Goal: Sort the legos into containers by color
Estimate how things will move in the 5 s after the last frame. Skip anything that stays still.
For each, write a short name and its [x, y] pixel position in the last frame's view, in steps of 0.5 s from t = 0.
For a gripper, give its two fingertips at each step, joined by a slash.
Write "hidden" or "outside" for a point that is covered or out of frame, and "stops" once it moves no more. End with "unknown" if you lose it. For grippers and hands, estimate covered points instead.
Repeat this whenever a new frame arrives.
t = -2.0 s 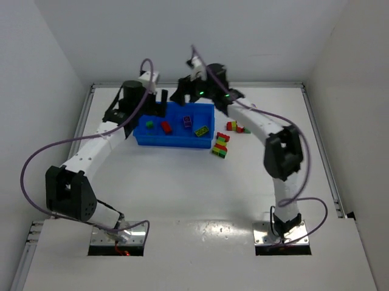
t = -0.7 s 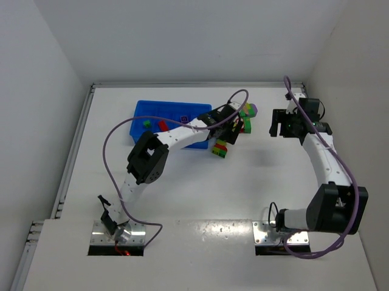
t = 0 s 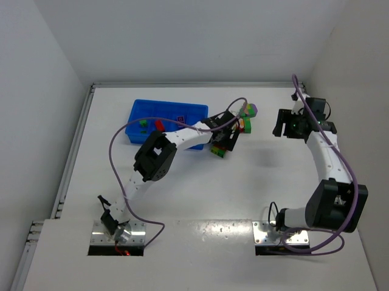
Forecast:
red curved brick: hidden [219, 152] [218, 152] [217, 150] [216, 148] [216, 139] [199, 119] [169, 110] [158, 114] [161, 113] [162, 113]
red curved brick: [220, 147] [212, 159] [208, 163] [206, 163] [204, 161] [204, 161] hidden hidden [141, 141] [147, 134] [152, 128]
lime square brick: [215, 150] [206, 160] hidden hidden hidden hidden hidden [144, 150] [136, 144] [141, 138] [147, 134]
green square brick: [221, 153] [211, 164] [205, 167] [203, 166] [202, 164] [193, 168] [171, 164] [150, 152] [144, 145] [149, 139] [156, 132]
robot's left gripper: [213, 141]/[229, 148] [213, 152]/[221, 157] [210, 149]/[216, 158] [209, 148]/[215, 157] [209, 146]/[215, 155] [197, 148]/[203, 158] [173, 145]/[181, 153] [142, 133]/[152, 137] [137, 131]/[147, 134] [140, 125]/[150, 124] [148, 122]/[157, 119]
robot's right gripper: [274, 132]/[290, 133] [265, 131]/[276, 131] [228, 139]/[231, 142] [217, 142]/[220, 144] [216, 144]/[217, 145] [218, 140]/[218, 140] [206, 123]/[207, 123] [165, 111]/[167, 110] [158, 115]/[161, 115] [169, 128]/[178, 125] [168, 131]/[173, 124]

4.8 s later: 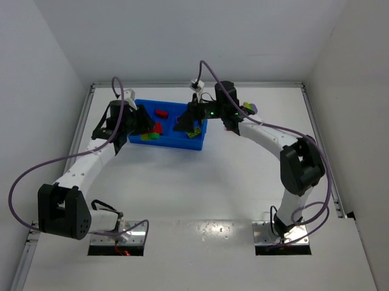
green square brick: hidden hidden hidden hidden hidden [163, 115] [178, 119] [183, 137] [187, 151] [187, 161] [190, 154]
lime square brick: hidden hidden hidden hidden hidden [162, 118] [176, 125] [181, 140] [184, 148] hidden hidden
red curved brick: [152, 131] [153, 123] [153, 122] [153, 122] [156, 125] [170, 132] [199, 137] [209, 149] [218, 158] [223, 162] [221, 160]
lime square brick: [145, 137] [151, 129] [151, 129] [151, 128] [154, 131] [167, 139] [197, 144] [209, 155] [218, 163] [225, 167] [217, 158]
green square brick: [154, 136] [159, 126] [158, 126] [158, 126] [159, 126] hidden hidden hidden hidden [219, 162] [215, 162]
robot's left gripper: [145, 125]/[155, 123] [149, 118]/[158, 114] [149, 118]/[157, 114] [149, 119]/[158, 114] [151, 115]/[159, 111] [154, 113]/[162, 110] [178, 123]/[179, 123] [189, 141]/[187, 143] [192, 158]/[191, 165] [189, 161]/[187, 171] [190, 152]/[190, 163]
robot's right gripper: [173, 128]/[178, 120] [167, 134]/[173, 127] [161, 125]/[167, 120] [158, 123]/[164, 118] [155, 126]/[158, 124] [174, 133]/[176, 132] [201, 142]/[202, 139] [208, 144]/[210, 140] [223, 164]/[224, 159] [221, 166]/[228, 159] [209, 142]/[213, 138]

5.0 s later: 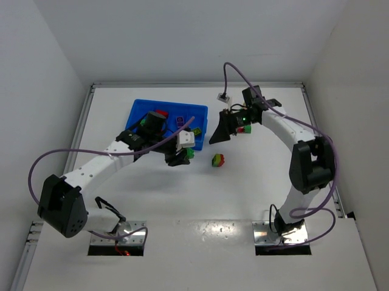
green square brick: [190, 153] [193, 146] [194, 145] [203, 141] [212, 136] [218, 134] [220, 133] [222, 132] [219, 125] [180, 116] [139, 120]
lime square brick: hidden hidden hidden hidden hidden [183, 137] [191, 127] [197, 119] [195, 129] hidden hidden
red curved brick: [221, 160] [234, 165] [235, 165] [235, 165] [235, 165] [235, 165] [235, 165] [235, 165] [235, 165] hidden hidden
lime square brick: [217, 158] [238, 162] [239, 162] [239, 162] [239, 162] [239, 162] [239, 162] [239, 162] [239, 162] hidden hidden
green square brick: [215, 162] [231, 161] [232, 161] [232, 161] [232, 161] [232, 161] [232, 161] [232, 161] [232, 161] hidden hidden
robot's left gripper: [190, 152]/[190, 163] [191, 144]/[193, 155] [191, 142]/[194, 153] [191, 141]/[194, 151] [174, 140]/[179, 150] [182, 132]/[187, 137] [191, 109]/[200, 110] [192, 114]/[201, 114] [185, 108]/[202, 109] [106, 69]/[127, 65] [92, 97]/[112, 93]
robot's right gripper: [209, 142]/[213, 138] [198, 142]/[201, 141] [190, 141]/[194, 141] [189, 141]/[190, 140] [210, 131]/[211, 131] [216, 131]/[217, 131] [218, 130]/[219, 130] [221, 128]/[223, 128] [218, 122]/[220, 121] [163, 102]/[166, 100] [138, 117]/[142, 115]

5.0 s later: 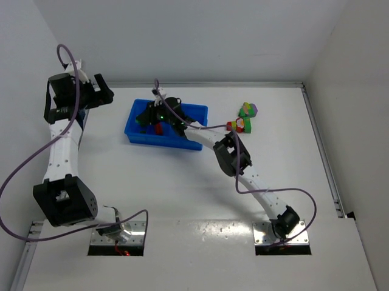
green square brick: [139, 120] hidden hidden [142, 127] [142, 127] [142, 127] [142, 127] hidden hidden hidden hidden
red curved brick: hidden hidden hidden [235, 165] [235, 165] [235, 165] [235, 163] [233, 154] [237, 156] stops
lime square brick: hidden hidden hidden [239, 162] [239, 162] [239, 162] [239, 160] [235, 148] [239, 149] [241, 148] [241, 147]
green square brick: hidden hidden hidden [232, 161] hidden hidden [232, 159] [229, 149] [233, 151] stops
robot's left gripper: [92, 97]/[112, 93] [116, 105]/[136, 107] [191, 131]/[201, 145] [232, 154]/[228, 168] [235, 158]/[231, 171] [235, 156]/[231, 168] [233, 157]/[232, 163] [228, 146]/[228, 150] [232, 151]/[232, 154] [234, 147]/[234, 151] [236, 147]/[235, 151]
robot's right gripper: [138, 117]/[142, 115] [142, 120]/[152, 115] [237, 99]/[249, 94] [264, 140]/[278, 136] [268, 143]/[282, 140] [269, 144]/[283, 143] [270, 144]/[283, 143] [254, 147]/[263, 146] [247, 142]/[252, 138] [245, 151]/[249, 147] [241, 152]/[244, 149]

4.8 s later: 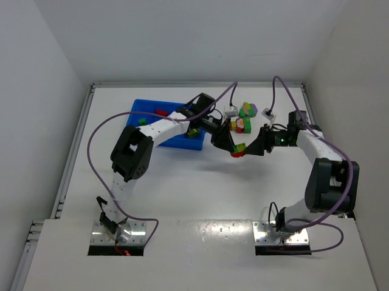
red curved brick: [238, 154] [241, 153] [241, 154] [241, 158] [232, 161] [205, 147] [185, 128] [173, 116] [180, 113] [189, 117] [195, 126]
lime square brick: [241, 148] [243, 146] hidden hidden hidden hidden hidden [197, 124] [199, 121] [199, 121] hidden
green square brick: [235, 149] [237, 148] [237, 148] [237, 153] [228, 158] [200, 145] [180, 127] [168, 117] [175, 113] [184, 114] [171, 102]
robot's left gripper: [235, 147]/[234, 151] [238, 147]/[237, 150] [238, 147]/[237, 151] [237, 147]/[236, 151] [234, 158]/[233, 162] [197, 142]/[199, 148] [166, 119]/[170, 123] [165, 116]/[169, 119] [173, 112]/[176, 114] [184, 114]/[186, 117] [175, 105]/[177, 107]
robot's right gripper: [243, 151]/[246, 148] [239, 152]/[242, 149] [239, 149]/[241, 147] [239, 146]/[240, 144] [244, 125]/[245, 124] [218, 107]/[220, 106] [186, 110]/[190, 109] [186, 114]/[195, 111] [190, 114]/[189, 110] [188, 115]/[186, 111] [190, 120]/[189, 118]

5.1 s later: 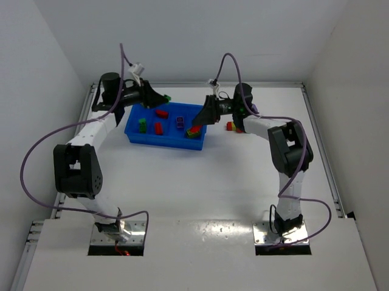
red curved brick: [196, 128] [196, 120] [181, 110] [162, 116] [161, 121] stops
green square brick: [167, 98] hidden [139, 127] [142, 122] stops
red, lime and green stack with flower piece: [239, 126] [239, 126] [239, 126] [239, 126] [239, 126] [239, 126] [240, 126] [241, 126] [241, 127] [236, 136] [225, 149]
robot's left gripper: [165, 98]/[168, 100] [141, 100]/[147, 101] [131, 117]/[147, 117] [121, 102]/[137, 101] [135, 96]/[153, 100] [207, 103]/[214, 113] [229, 124]/[232, 138] [227, 118]/[232, 133] [235, 118]/[238, 131] [229, 137]/[230, 143] [218, 141]/[219, 148]
robot's right gripper: [192, 123]/[191, 122] [192, 116]/[192, 114] [179, 106]/[181, 104] [154, 113]/[156, 111] [164, 105]/[174, 100] [266, 90]/[283, 87] [275, 113]/[291, 113] [277, 113]/[294, 114] [279, 113]/[295, 114] [272, 117]/[286, 118] [247, 135]/[252, 141]

